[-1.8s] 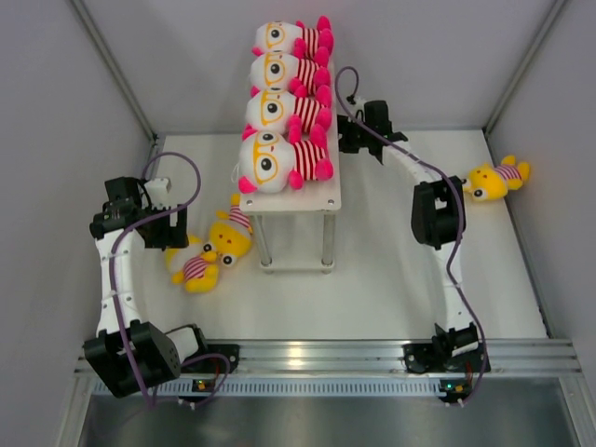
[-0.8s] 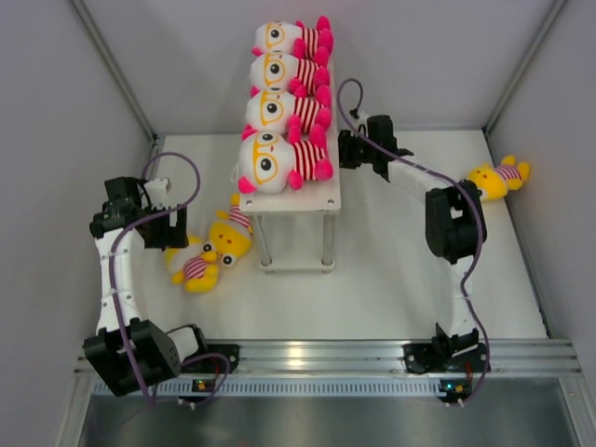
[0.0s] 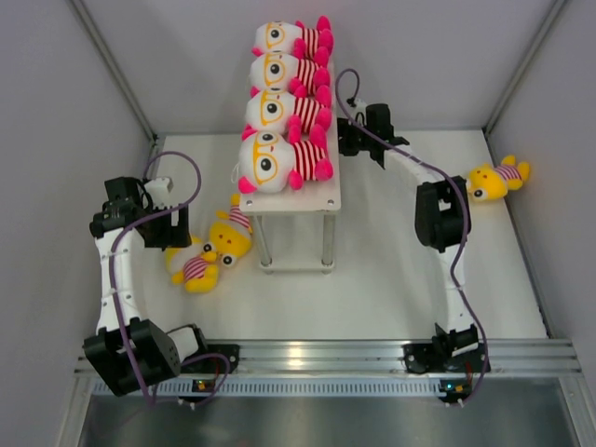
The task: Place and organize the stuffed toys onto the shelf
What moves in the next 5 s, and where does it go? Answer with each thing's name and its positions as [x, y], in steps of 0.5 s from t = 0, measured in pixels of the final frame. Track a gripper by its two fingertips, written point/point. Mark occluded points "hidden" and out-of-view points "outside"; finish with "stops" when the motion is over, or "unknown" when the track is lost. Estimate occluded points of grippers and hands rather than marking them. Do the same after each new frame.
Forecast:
yellow striped plush toy: [495, 180] [495, 180] [495, 180] [489, 183] [451, 180] [363, 166] [317, 185] [308, 190] [307, 190] [305, 190] hidden
robot's left gripper: [160, 242]/[190, 242] [170, 245]/[198, 246] stops
robot's right gripper: [317, 150]/[329, 151] [387, 135]/[408, 141] [502, 172]/[521, 188] [500, 179]/[502, 180] [462, 182]/[462, 182] [366, 166]/[366, 166] [318, 180]/[320, 183] [320, 172]/[330, 182] [327, 155]/[345, 157] [314, 173]/[318, 173] [332, 178]/[332, 178]

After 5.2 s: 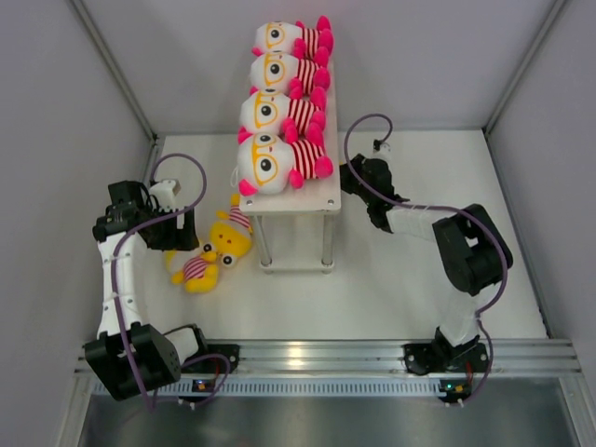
yellow striped plush toy: [233, 231] [233, 231] [233, 231] [233, 231] [236, 235] [234, 222] [241, 204] [247, 207] [253, 207] [255, 207] [259, 211]
robot's left gripper: [169, 243]/[198, 244] [169, 243]/[198, 244] [172, 243]/[200, 245] [201, 233]/[228, 241] [218, 233]/[235, 236] [224, 222]/[225, 222] [233, 202]/[234, 203] [237, 202]/[238, 202] [241, 201]/[241, 201] [243, 200]/[243, 200] [226, 192]/[241, 198]
robot's right gripper: [331, 170]/[331, 170] [323, 170]/[323, 170] [315, 165]/[322, 173] [325, 159]/[336, 170] [342, 156]/[353, 168] [330, 154]/[340, 159] [305, 165]/[313, 166] [297, 164]/[305, 165] [285, 177]/[294, 179] [276, 178]/[281, 179] [278, 185]/[278, 185]

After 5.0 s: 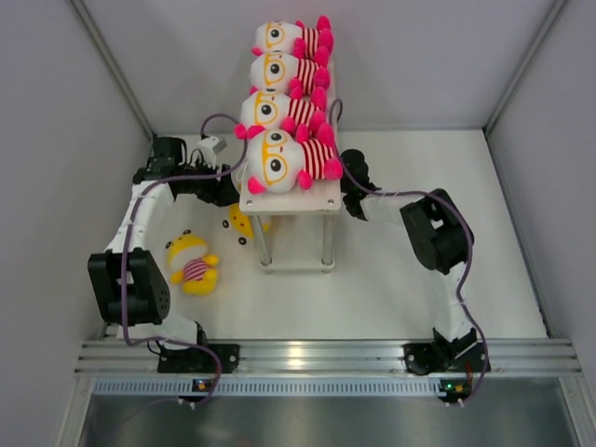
yellow striped plush toy: [258, 210] [280, 215] [300, 218] [296, 218] [296, 216] [295, 206] [296, 201] [295, 204] stops
white and pink plush toy: [281, 114] [281, 114] [281, 114] [281, 112] [280, 102] [282, 97] stops
white and pink plush toy: [289, 74] [289, 74] [289, 74] [289, 72] [294, 61] [296, 56] stops
white and pink plush toy: [292, 41] [292, 41] [292, 41] [293, 40] [296, 31] [297, 26] stops
robot's left gripper: [227, 193]/[242, 199] [212, 189]/[231, 195] [210, 189]/[229, 195] [228, 203]/[245, 210] [253, 207]/[264, 211] [252, 196]/[263, 199] [251, 191]/[263, 195] [241, 195]/[254, 202] [227, 191]/[242, 199] [206, 187]/[222, 196] [163, 237]/[188, 245]
robot's right gripper: [277, 184]/[277, 184] [300, 190]/[300, 190] [336, 203]/[336, 203] [330, 211]/[330, 211] [329, 211]/[329, 212] [323, 200]/[323, 200] [325, 194]/[326, 195] [327, 189]/[334, 195] [336, 181]/[343, 187] [347, 172]/[354, 178] [356, 165]/[364, 170]

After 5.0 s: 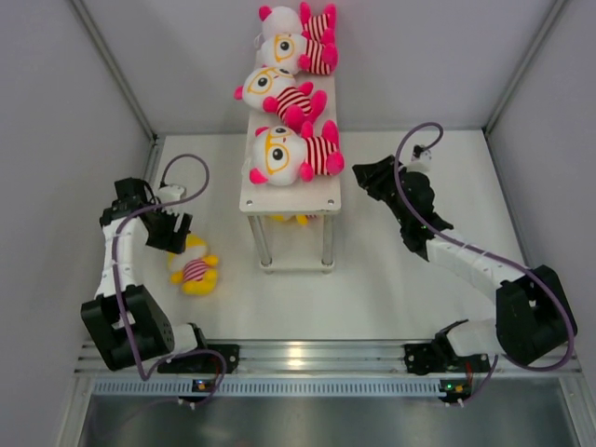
yellow striped plush toy: [192, 264] [192, 264] [199, 251] [211, 213] [230, 196] [245, 183] [255, 183] [259, 185] [265, 206] [277, 225] [288, 234]
robot's left gripper: [161, 241]/[185, 249] [175, 241]/[194, 252] [192, 242]/[192, 242] [206, 203]/[206, 203] [222, 181]/[223, 181] [230, 178]/[231, 178] [242, 179]/[242, 179] [229, 177]/[244, 175] [216, 184]/[237, 186] [217, 199]/[236, 201] [219, 199]/[237, 202]
robot's right gripper: [356, 165]/[364, 170] [360, 170]/[368, 174] [354, 176]/[362, 178] [317, 169]/[324, 172] [296, 170]/[302, 173] [280, 179]/[286, 183] [274, 182]/[280, 186] [279, 182]/[279, 182] [284, 197]/[284, 198] [294, 213]/[294, 213] [308, 226]/[308, 226]

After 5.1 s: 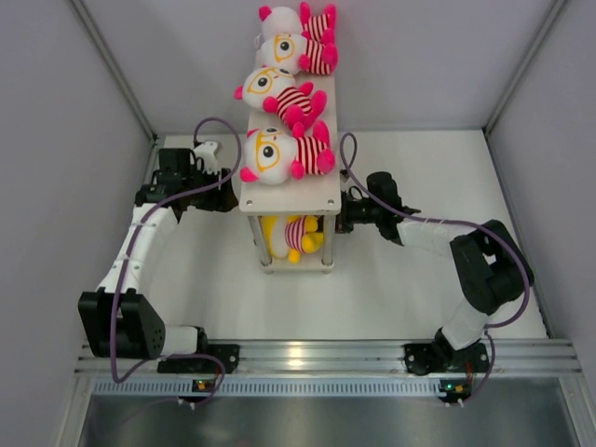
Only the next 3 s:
robot's left gripper: [219, 200]/[237, 203] [219, 201]/[238, 204] [214, 204]/[233, 207] [199, 210]/[221, 213] [169, 235]/[193, 237] [170, 245]/[194, 246] [171, 244]/[197, 244]
robot's right gripper: [311, 229]/[311, 229] [319, 234]/[329, 237] [336, 219]/[348, 222] [385, 190]/[399, 196] [424, 189]/[442, 199] [430, 188]/[448, 198] [430, 188]/[448, 198]

